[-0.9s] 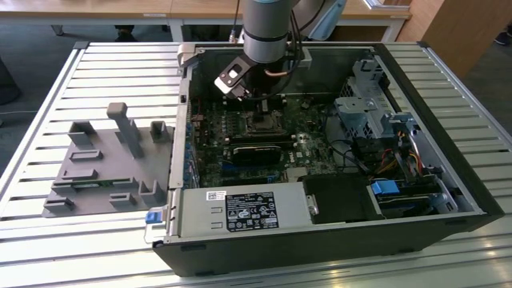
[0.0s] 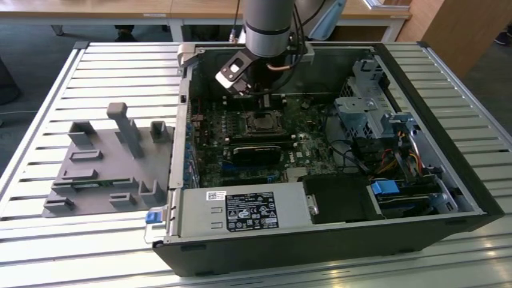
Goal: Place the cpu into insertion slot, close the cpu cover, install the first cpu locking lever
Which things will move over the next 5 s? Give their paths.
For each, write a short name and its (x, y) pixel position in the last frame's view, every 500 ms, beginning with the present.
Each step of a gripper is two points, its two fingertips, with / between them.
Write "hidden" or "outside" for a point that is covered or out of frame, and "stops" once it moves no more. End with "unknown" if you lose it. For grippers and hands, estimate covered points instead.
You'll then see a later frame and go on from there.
gripper: (259, 121)/(259, 121) (261, 121)/(261, 121) (262, 121)/(262, 121) (262, 121)/(262, 121) (263, 120)/(262, 120) (263, 117)/(263, 117) (263, 115)/(263, 114) (263, 111)/(263, 111) (264, 108)/(264, 108) (264, 105)/(264, 105) (264, 103)/(264, 103)

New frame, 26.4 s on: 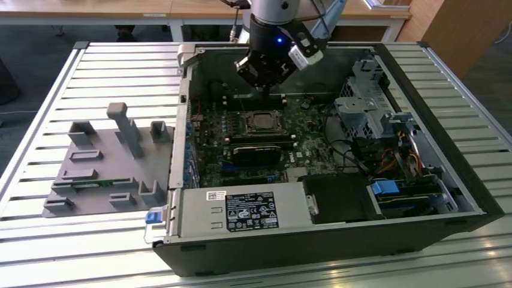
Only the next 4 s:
gripper: (263, 103)/(263, 103) (263, 103)/(262, 103) (257, 103)/(257, 103) (253, 104)/(253, 104) (246, 104)/(246, 104) (240, 105)/(240, 105) (237, 106)/(236, 106) stops

